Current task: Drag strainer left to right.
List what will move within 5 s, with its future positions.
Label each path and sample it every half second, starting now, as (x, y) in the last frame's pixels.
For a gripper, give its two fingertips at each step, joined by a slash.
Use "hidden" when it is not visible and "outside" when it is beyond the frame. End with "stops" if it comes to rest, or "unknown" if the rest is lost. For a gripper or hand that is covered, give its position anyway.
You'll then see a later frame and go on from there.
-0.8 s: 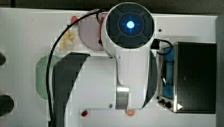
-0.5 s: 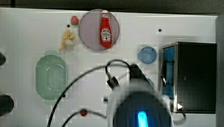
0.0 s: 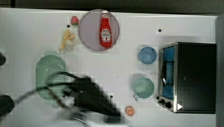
green oval strainer: (52, 78) (52, 78) (52, 78) (51, 78) (51, 78) (51, 78) (58, 78) (69, 79) (84, 78) (100, 79) (109, 78)
gripper: (105, 108)/(85, 85) (57, 100)/(39, 85) (39, 97)/(29, 81) (51, 94)/(48, 79) (60, 92)/(59, 77) (62, 85)/(61, 71) (67, 85)/(68, 70) (81, 88)/(82, 74) (94, 86)/(94, 72) (110, 87)/(111, 73) (118, 84)/(118, 70)

